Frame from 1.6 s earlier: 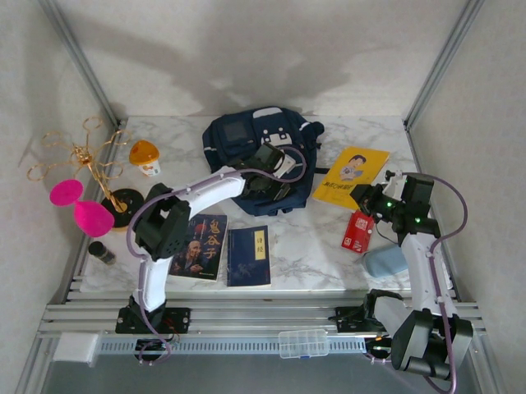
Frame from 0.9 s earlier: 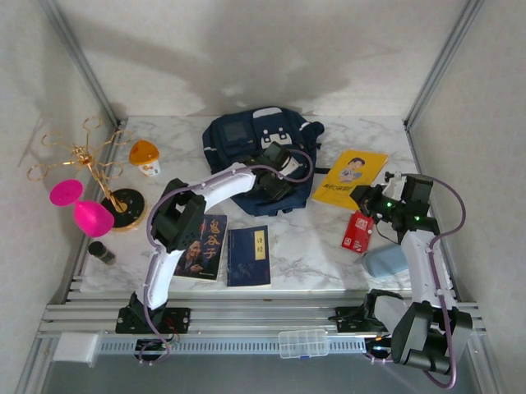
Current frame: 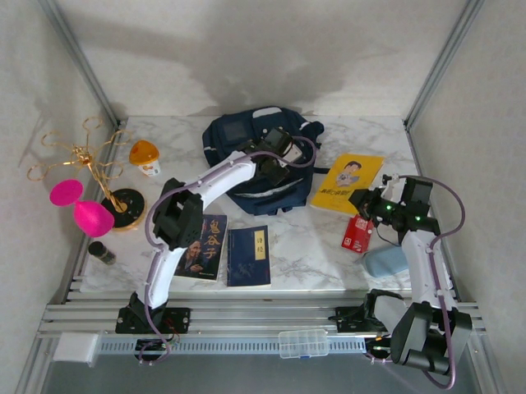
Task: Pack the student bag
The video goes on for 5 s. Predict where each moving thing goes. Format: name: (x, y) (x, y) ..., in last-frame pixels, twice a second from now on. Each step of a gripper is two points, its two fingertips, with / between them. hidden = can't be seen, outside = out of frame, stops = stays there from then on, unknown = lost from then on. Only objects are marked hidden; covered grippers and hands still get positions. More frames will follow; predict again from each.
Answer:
yellow book: (348, 183) (313, 177) (277, 170) (270, 166) (270, 164) hidden hidden hidden hidden hidden hidden
robot's left gripper: (278, 170)/(278, 170) (273, 145)/(273, 145) (275, 141)/(275, 141) (272, 136)/(272, 136) (274, 137)/(274, 137) (273, 136)/(273, 136) (274, 156)/(275, 156) (250, 180)/(264, 182) (198, 224)/(214, 218) (170, 244)/(188, 232) (169, 252)/(186, 239)
robot's right gripper: (346, 198)/(347, 199) (312, 207)/(313, 209) (277, 185)/(278, 186) (274, 169)/(285, 174) (276, 194)/(278, 195) (279, 175)/(279, 175) (296, 185)/(302, 187) (289, 204)/(299, 206) (239, 234)/(253, 236) (217, 242)/(229, 243) (208, 237)/(221, 239)

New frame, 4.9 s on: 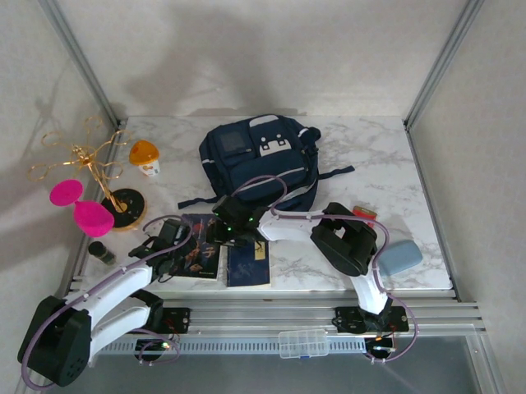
dark book with portrait cover: (197, 245) (197, 244) (197, 244) (196, 243) (196, 243) (196, 243) (197, 242) (197, 240) (198, 236) (212, 198) (250, 173)
robot's left gripper: (169, 252)/(186, 239) (172, 254)/(189, 241) (172, 254)/(188, 242) (172, 254)/(188, 242) (172, 253)/(189, 242) (172, 253)/(189, 242) (172, 253)/(189, 242) (172, 253)/(189, 241) (172, 248)/(191, 234) (177, 222)/(196, 206) (198, 198)/(216, 184)
robot's right gripper: (211, 240)/(223, 242) (209, 231)/(223, 233) (204, 236)/(219, 237) (200, 234)/(214, 234) (206, 238)/(222, 238) (206, 240)/(220, 239) (204, 238)/(215, 237) (208, 240)/(211, 240) (205, 233)/(206, 233) (219, 199)/(220, 199) (266, 168)/(267, 168)

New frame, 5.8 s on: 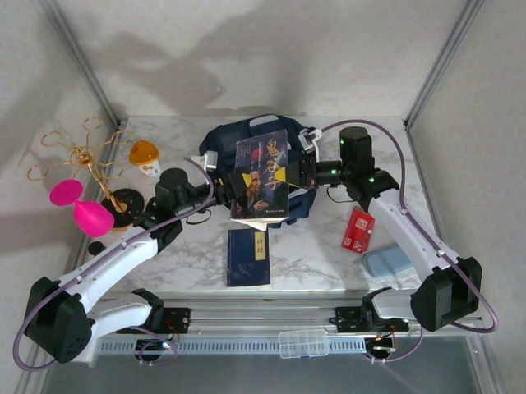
dark book with portrait cover: (261, 177) (265, 178) (276, 165) (288, 158) (286, 161) (317, 168) (343, 180) (363, 189) (361, 188) (360, 188) (325, 187)
robot's left gripper: (242, 181)/(250, 178) (248, 177)/(249, 177) (258, 164)/(259, 163) (268, 157)/(269, 156) (266, 161)/(267, 160) (263, 173)/(275, 172) (286, 202)/(303, 214) (283, 192)/(299, 203) (282, 189)/(293, 196) (288, 189)/(288, 189) (281, 149)/(281, 149)
robot's right gripper: (276, 177)/(277, 177) (283, 179)/(284, 180) (288, 184)/(297, 192) (293, 180)/(293, 186) (293, 186)/(293, 187) (317, 185)/(319, 187) (355, 200)/(356, 202) (356, 202)/(357, 205) (354, 203)/(355, 205) (353, 203)/(355, 205) (323, 203)/(325, 205)

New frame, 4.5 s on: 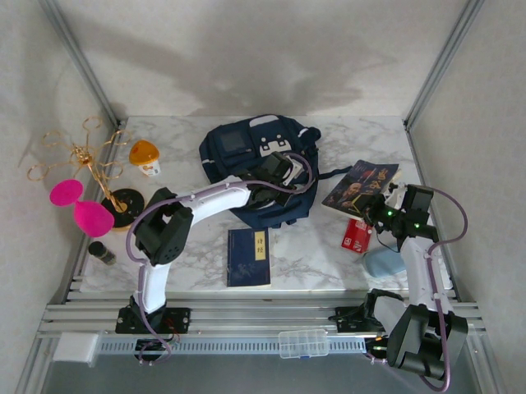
dark book with portrait cover: (360, 188) (325, 187) (273, 169) (272, 168) (271, 167) (270, 158) (270, 158) hidden hidden hidden hidden
robot's left gripper: (288, 189)/(288, 189) (281, 149)/(281, 149) (278, 142)/(278, 142) (276, 138)/(276, 138) (277, 138)/(277, 138) (278, 135)/(278, 135) (278, 141)/(278, 141) (264, 186)/(278, 190) (225, 250)/(240, 247) (223, 260)/(237, 257) (222, 260)/(233, 258)
robot's right gripper: (353, 203)/(355, 205) (324, 203)/(326, 205) (276, 181)/(278, 183) (283, 177)/(294, 183) (287, 196)/(289, 197) (286, 180)/(288, 181) (301, 184)/(309, 186) (299, 212)/(312, 215) (265, 254)/(279, 256) (254, 261)/(268, 262) (251, 261)/(263, 263)

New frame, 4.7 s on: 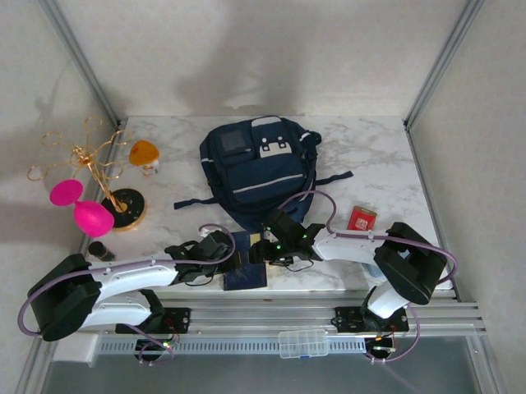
blue book with yellow label: (244, 260) (243, 260) (242, 260) (249, 237) (257, 208) (266, 180) (266, 180) (265, 180) (264, 181) (264, 183) (270, 180)
robot's left gripper: (223, 261)/(235, 258) (222, 260)/(233, 258) (222, 260)/(234, 258) (209, 252)/(226, 247) (197, 215)/(219, 205) (218, 194)/(240, 188) (246, 181)/(259, 177) (249, 184)/(261, 178) (252, 192)/(260, 186) (256, 188)/(259, 186) (261, 183)/(262, 182)
robot's right gripper: (251, 260)/(266, 262) (249, 258)/(258, 260) (255, 259)/(255, 259) (239, 261)/(239, 261) (248, 219)/(248, 219) (276, 179)/(276, 179) (274, 176)/(274, 176) (276, 179)/(276, 179) (277, 185)/(277, 185) (282, 184)/(282, 184) (288, 184)/(297, 188)

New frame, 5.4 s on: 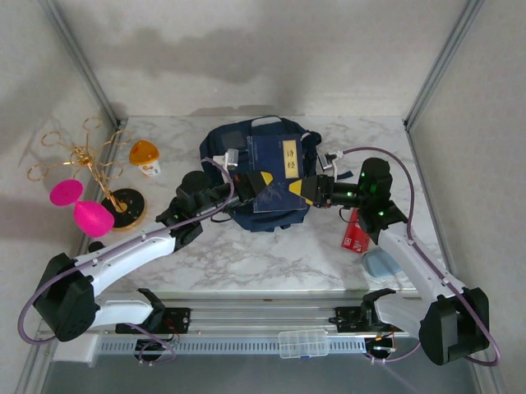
blue book with yellow label: (277, 173) (287, 172) (329, 168) (346, 182) (344, 184) (342, 186) (340, 188) (340, 189) (331, 192) (298, 196) (274, 182)
robot's left gripper: (270, 177)/(271, 177) (269, 179)/(271, 178) (269, 192)/(287, 196) (279, 200)/(292, 207) (284, 199)/(284, 199) (284, 189)/(284, 189) (281, 199)/(285, 200) (283, 194)/(288, 196) (285, 186)/(286, 186) (282, 159)/(283, 159) (283, 155)/(283, 155)
robot's right gripper: (290, 189)/(292, 193) (292, 193)/(292, 193) (337, 180)/(338, 181) (350, 193)/(350, 194) (347, 196)/(348, 198) (345, 200)/(345, 201) (345, 200)/(345, 201) (345, 200)/(345, 201) (343, 202)/(344, 203) (301, 211)/(302, 212) (279, 186)/(280, 188)

